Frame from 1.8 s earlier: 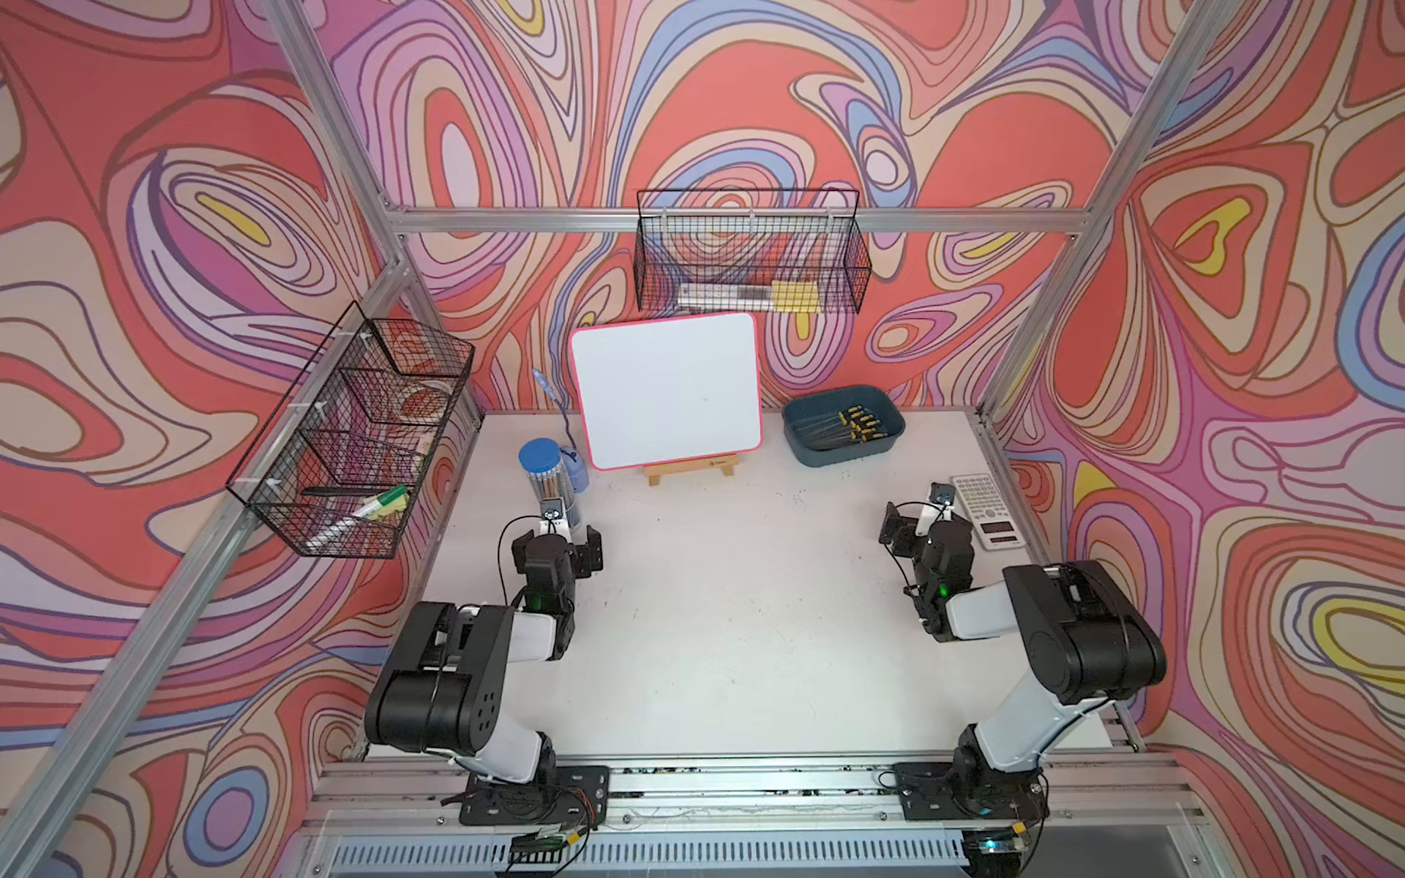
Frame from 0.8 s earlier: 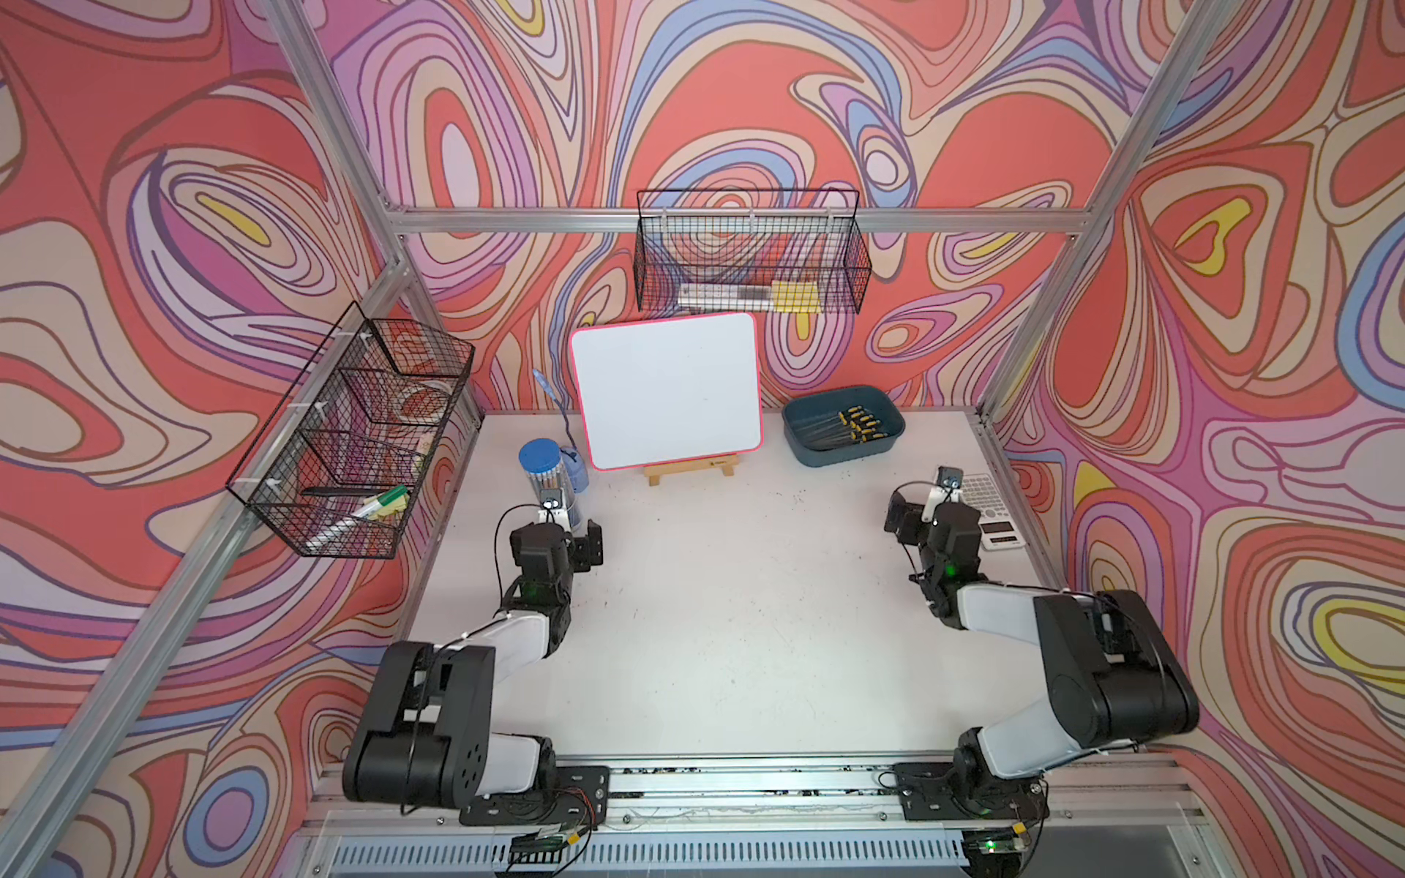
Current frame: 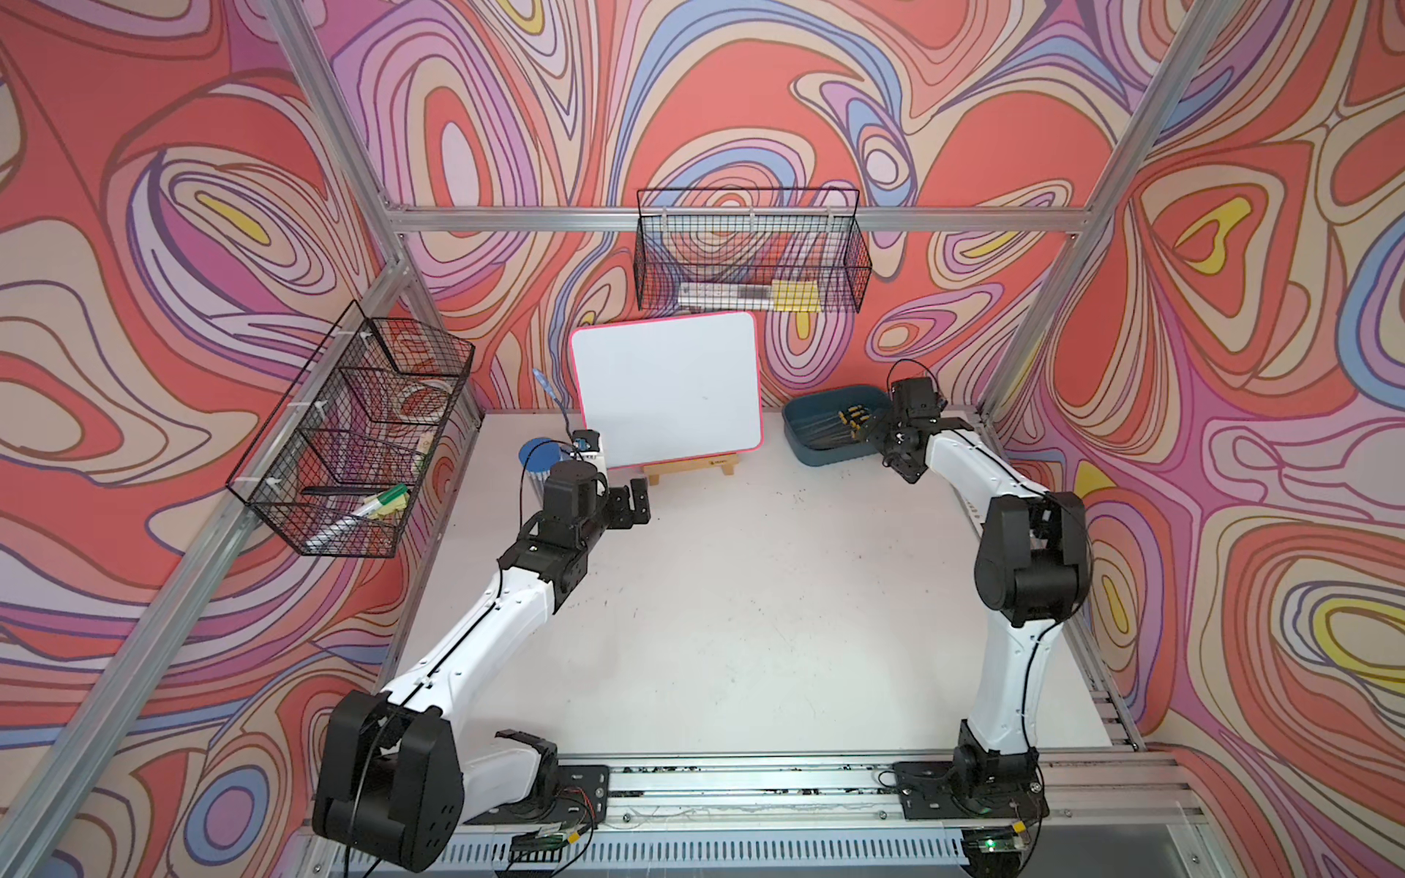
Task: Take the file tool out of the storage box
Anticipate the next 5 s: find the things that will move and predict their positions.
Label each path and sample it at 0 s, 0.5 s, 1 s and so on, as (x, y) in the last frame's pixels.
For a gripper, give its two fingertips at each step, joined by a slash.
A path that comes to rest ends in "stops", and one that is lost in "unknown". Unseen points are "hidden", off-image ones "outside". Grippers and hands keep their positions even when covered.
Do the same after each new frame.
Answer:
dark teal storage box: (843, 424) (843, 424) (837, 425) (829, 443) (806, 494) (735, 533) (674, 533) stops
file with yellow-black handle: (836, 432) (836, 432) (829, 428) (818, 443) (791, 501) (719, 547) (661, 549) stops
file with yellow-black handle: (839, 426) (839, 426) (832, 425) (825, 444) (800, 500) (727, 542) (670, 544) stops
file with yellow-black handle: (843, 426) (843, 426) (837, 426) (829, 445) (805, 498) (734, 538) (676, 540) stops
file with yellow-black handle: (847, 428) (847, 428) (841, 428) (834, 447) (810, 499) (740, 536) (683, 536) stops
file with yellow-black handle: (852, 426) (852, 426) (846, 428) (839, 449) (817, 499) (747, 534) (689, 533) stops
left gripper: (641, 481)/(645, 520) (646, 482)/(650, 522) (651, 484)/(653, 522) (653, 484)/(655, 522) (655, 482)/(657, 522) (650, 486)/(652, 525) (628, 503)/(630, 540) (612, 498)/(618, 534) stops
right gripper: (882, 446)/(898, 465) (873, 446)/(884, 458) (863, 444)/(871, 453) (859, 450)/(865, 459) (837, 482)/(841, 492) (768, 511)/(771, 522) (707, 509)/(709, 520) (686, 485)/(692, 504) (662, 482)/(672, 506) (643, 522)/(657, 541) (641, 525)/(654, 542)

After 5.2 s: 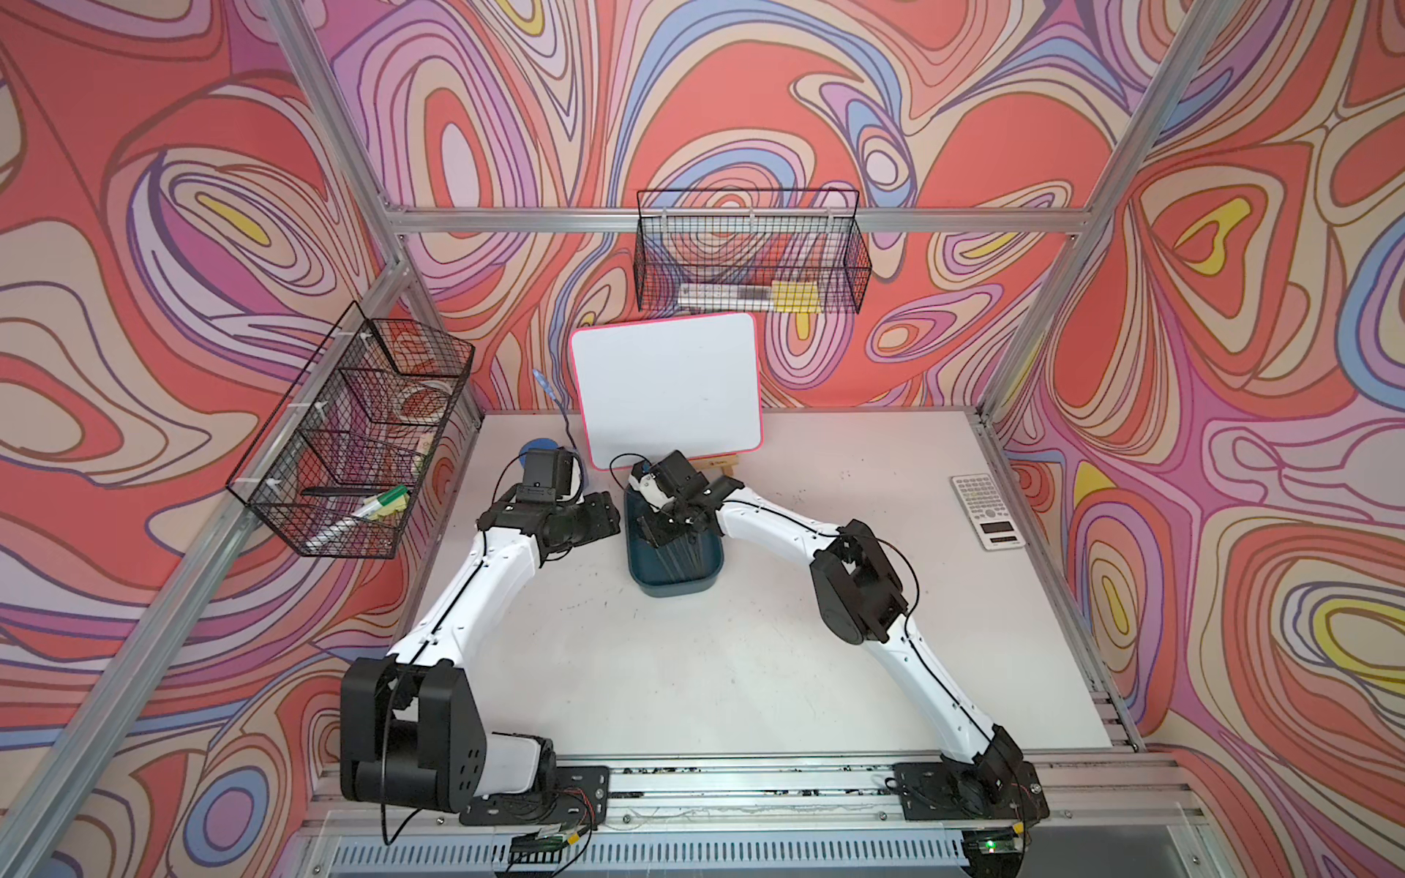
file with yellow-black handle: (661, 549) (661, 549) (661, 542) (713, 465) (770, 533) (782, 555) stops
left gripper: (610, 496)/(621, 529) (610, 498)/(621, 533) (608, 498)/(619, 533) (623, 516)/(630, 544) (631, 523)/(636, 541) (631, 526)/(635, 541) (627, 519)/(632, 539) (619, 494)/(626, 529) (611, 496)/(619, 533) stops
right gripper: (641, 525)/(654, 542) (641, 529)/(652, 540) (645, 525)/(654, 531) (705, 446)/(713, 454) (760, 510)/(770, 515) (771, 533)/(783, 536) (752, 525)/(768, 532) (702, 487)/(713, 509) (655, 524)/(668, 540) stops

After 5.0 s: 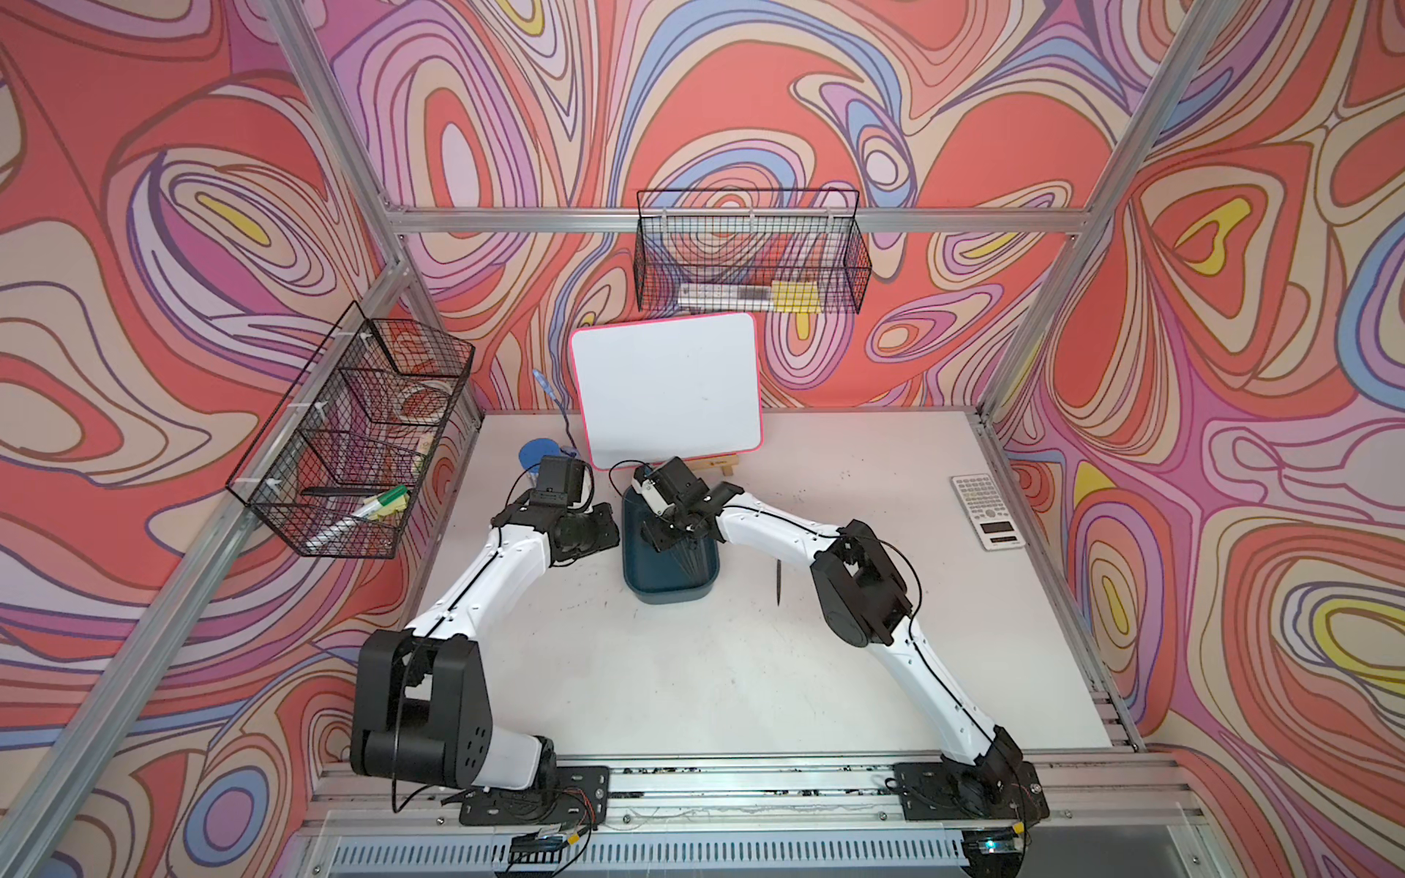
file with yellow-black handle: (667, 547) (677, 535) (722, 476) (801, 549) (801, 560) stops
right gripper: (650, 529)/(661, 540) (662, 518)/(671, 525) (711, 450)/(720, 459) (793, 522)/(801, 529) (795, 533)/(804, 540) (798, 535)/(807, 542) (799, 530)/(808, 538) (798, 523)/(807, 536) (772, 504)/(783, 526) (705, 483)/(716, 509) (662, 513)/(675, 532)

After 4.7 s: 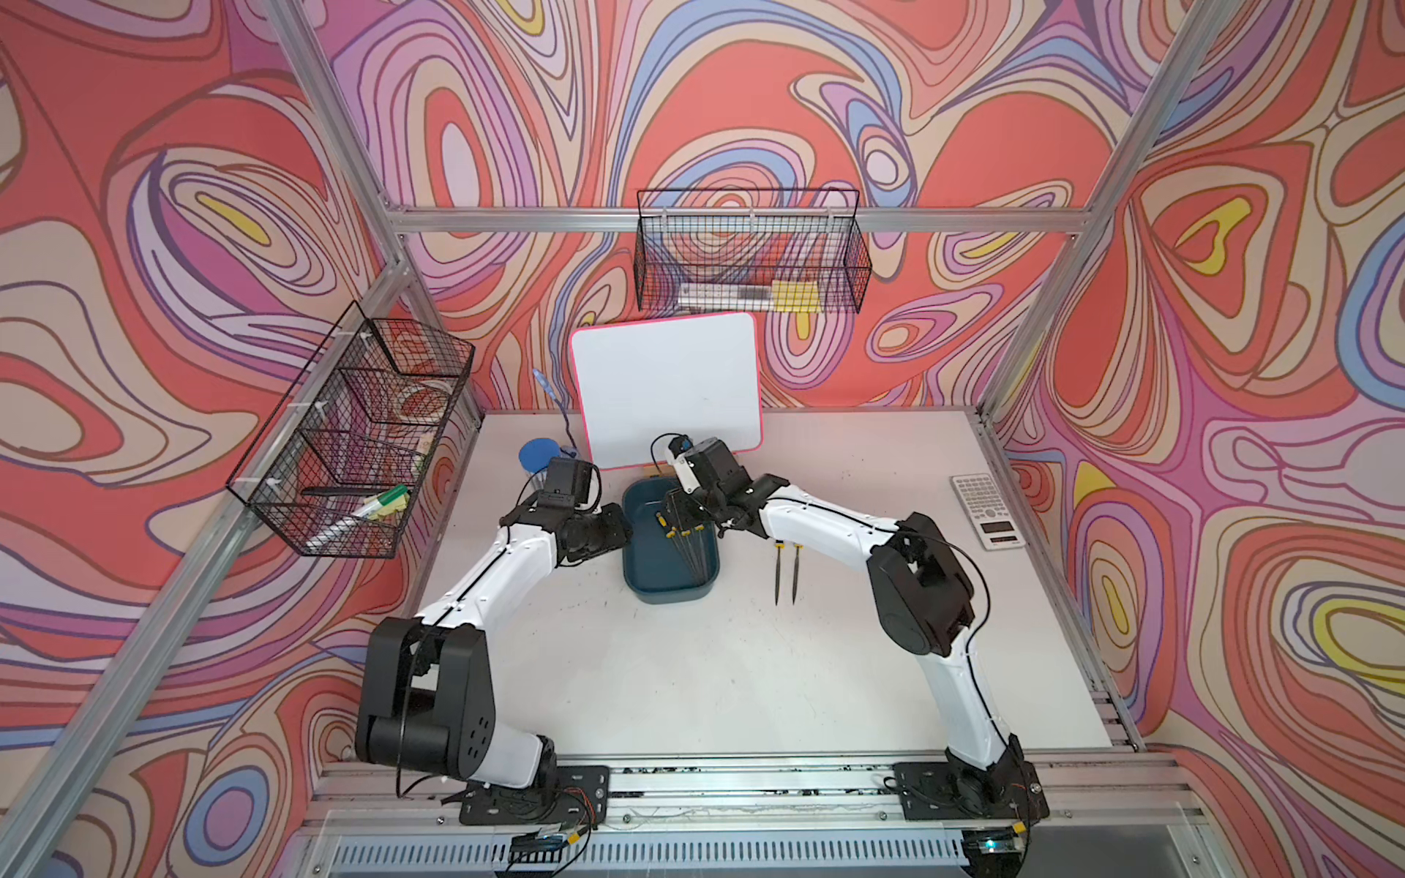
file with yellow-black handle: (678, 542) (678, 542) (678, 542) (678, 542) (698, 496) (760, 506) (813, 554) (817, 565) stops
right gripper: (665, 509)/(678, 529) (659, 517)/(672, 534) (655, 523)/(667, 537) (656, 527)/(666, 536) (683, 478)/(692, 486) (750, 481)/(760, 487) (804, 525)/(815, 528) (808, 538)/(821, 540) (775, 510)/(788, 522) (730, 476)/(742, 499) (667, 498)/(682, 513)

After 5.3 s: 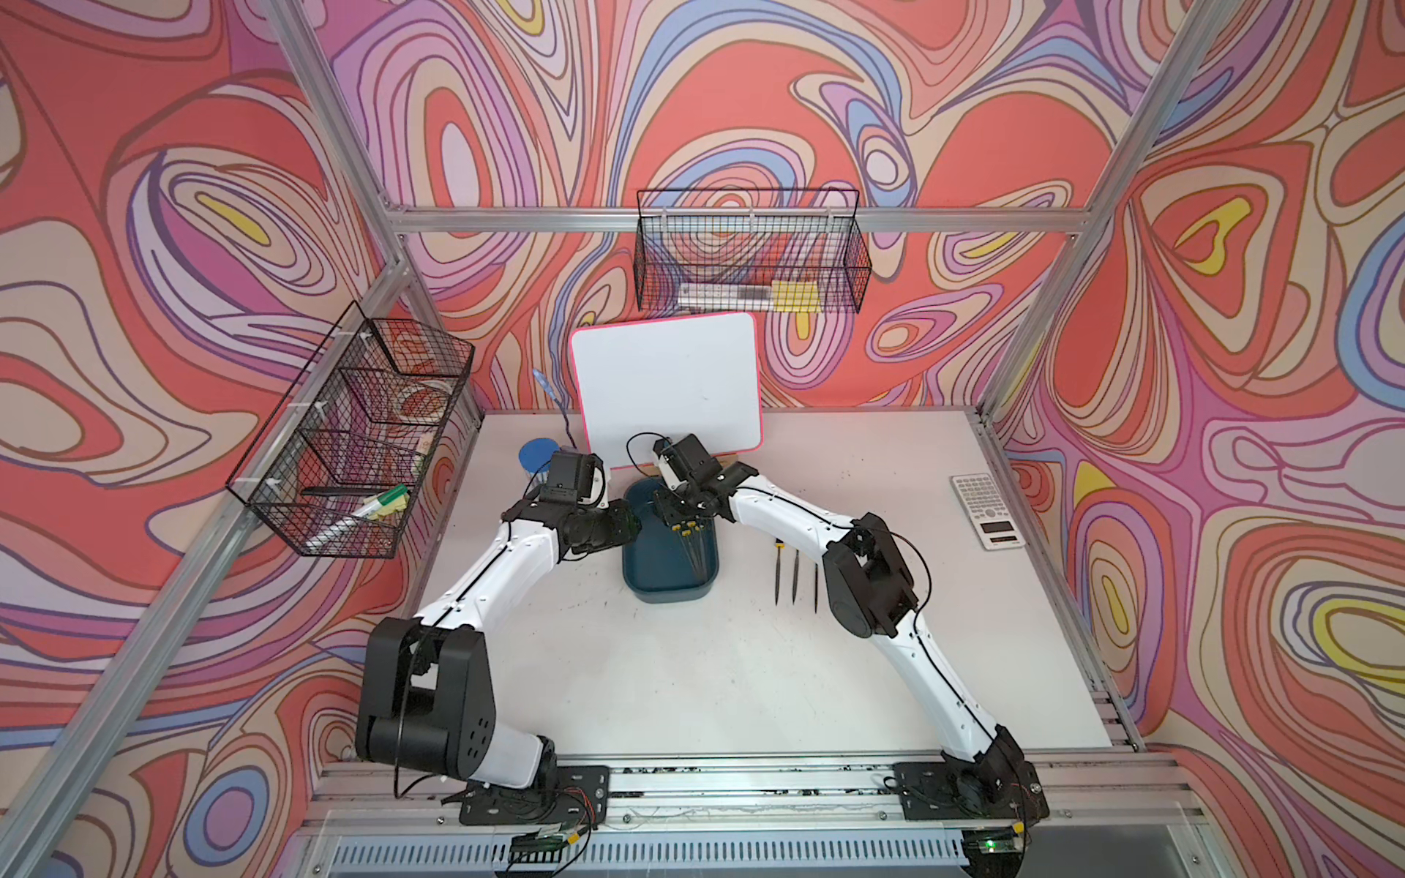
file with yellow-black handle: (683, 540) (683, 540) (678, 542) (673, 544) (692, 470) (792, 525) (834, 567) stops
left gripper: (628, 503)/(641, 533) (628, 505)/(641, 536) (628, 505)/(640, 537) (628, 505)/(639, 538) (628, 498)/(641, 531) (716, 512)/(729, 542) (784, 525)/(791, 549) (786, 528)/(792, 553) (782, 520)/(789, 548) (711, 492)/(717, 525) (647, 498)/(654, 530)
right gripper: (663, 507)/(678, 520) (663, 511)/(678, 522) (665, 515)/(678, 523) (667, 519)/(678, 524) (681, 443)/(689, 452) (783, 497)/(793, 502) (825, 538)/(836, 541) (825, 542)/(836, 544) (822, 540)/(840, 544) (770, 483)/(787, 500) (675, 501)/(694, 513)

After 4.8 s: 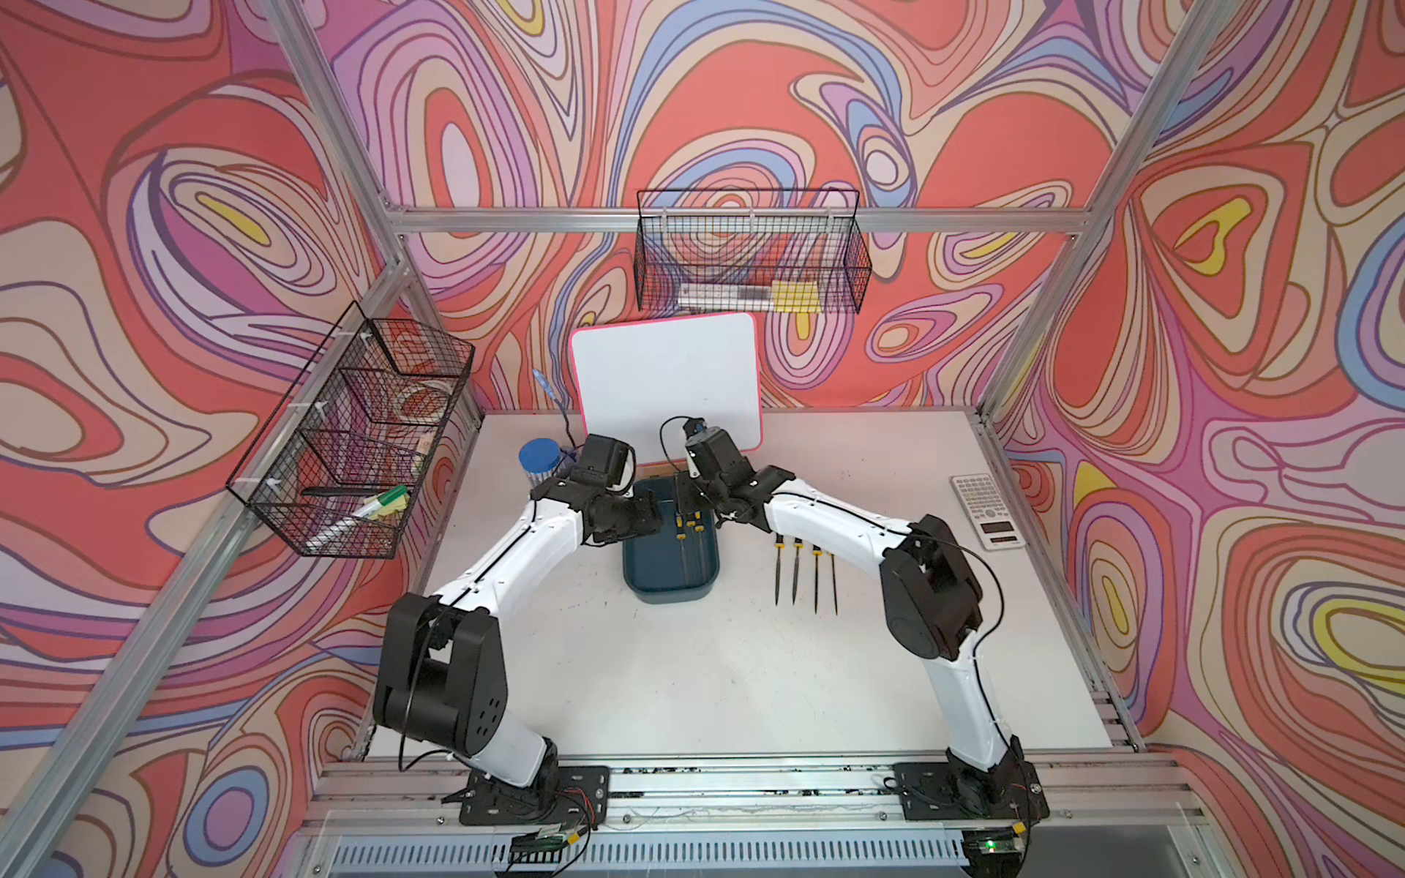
file with yellow-black handle: (685, 547) (685, 547) (685, 547) (684, 547) (683, 538) (719, 501) (749, 545) (760, 560) stops
left gripper: (652, 496)/(659, 529) (636, 500)/(644, 533) (626, 503)/(635, 536) (623, 503)/(633, 538) (628, 503)/(639, 538) (659, 507)/(669, 538) (675, 509)/(684, 540) (679, 509)/(688, 540) (668, 507)/(678, 537) (642, 504)/(655, 533) (632, 513)/(641, 541)
right gripper: (678, 496)/(696, 509) (670, 510)/(689, 519) (667, 522)/(686, 527) (670, 528)/(686, 530) (674, 516)/(685, 518) (711, 475)/(722, 479) (742, 520)/(753, 523) (752, 536)/(766, 538) (735, 520)/(753, 527) (696, 499)/(714, 510) (678, 505)/(695, 514)

